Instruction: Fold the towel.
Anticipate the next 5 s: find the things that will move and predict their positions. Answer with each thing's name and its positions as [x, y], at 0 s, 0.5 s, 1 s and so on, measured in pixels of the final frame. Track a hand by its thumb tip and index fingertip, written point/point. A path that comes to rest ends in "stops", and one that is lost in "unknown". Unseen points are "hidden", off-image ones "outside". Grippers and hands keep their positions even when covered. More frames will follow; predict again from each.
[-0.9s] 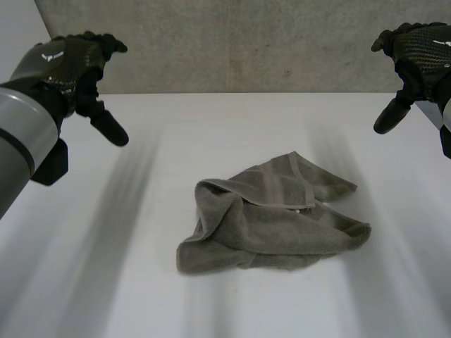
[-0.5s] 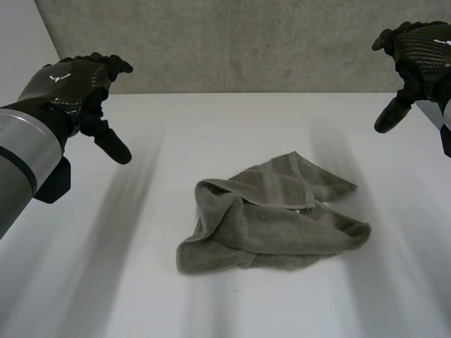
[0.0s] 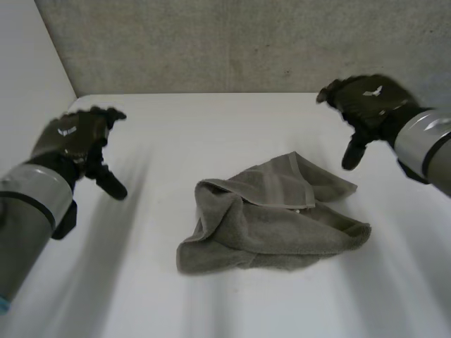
gray towel: [271, 218] [271, 218] [270, 218] [256, 150] [224, 156] [218, 44] [227, 149] [235, 194] [242, 204] stops
left robot hand: [123, 195]/[124, 117] [168, 256]/[177, 194] [178, 247]/[184, 215] [135, 134]/[140, 117] [115, 103]/[123, 88] outside [144, 223]/[159, 204] [150, 223]/[169, 189] [158, 220]/[180, 176] [166, 214]/[188, 180] [173, 207]/[195, 185]
right robot hand: [347, 165]/[319, 100] [313, 212]/[289, 173] [309, 200]/[292, 176] [369, 102]/[355, 89] [390, 83]/[373, 70] outside [328, 225]/[310, 209] [354, 236]/[334, 215] [380, 248]/[357, 221] [379, 252]/[354, 223] [379, 256]/[352, 224]

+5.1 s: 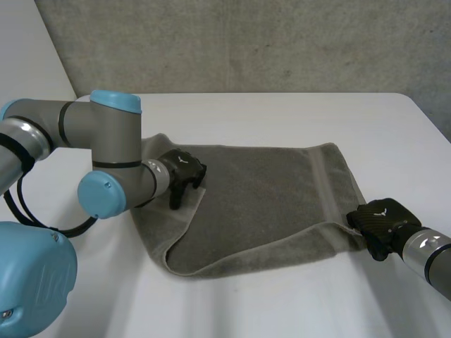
gray towel: [242, 204] [242, 204] [242, 204] [242, 204] [244, 203] [250, 201] [252, 208] [256, 191] stops
left robot hand: [175, 206]/[197, 186] [170, 203]/[189, 186] [165, 201]/[182, 187] [164, 205]/[178, 192] [144, 201]/[154, 192] [83, 212]/[94, 200] [68, 215]/[80, 202] [121, 161]/[126, 149] [130, 171]/[140, 127] [109, 166]/[123, 110] [107, 191]/[120, 130]
right robot hand: [378, 257]/[352, 225] [379, 258]/[352, 226] [379, 259]/[352, 227] [379, 259]/[352, 227] [396, 252]/[367, 220] [438, 234]/[405, 204] [431, 216]/[403, 194] [388, 174]/[369, 151] [386, 188]/[364, 144] [418, 156]/[399, 97] [387, 225]/[369, 183]

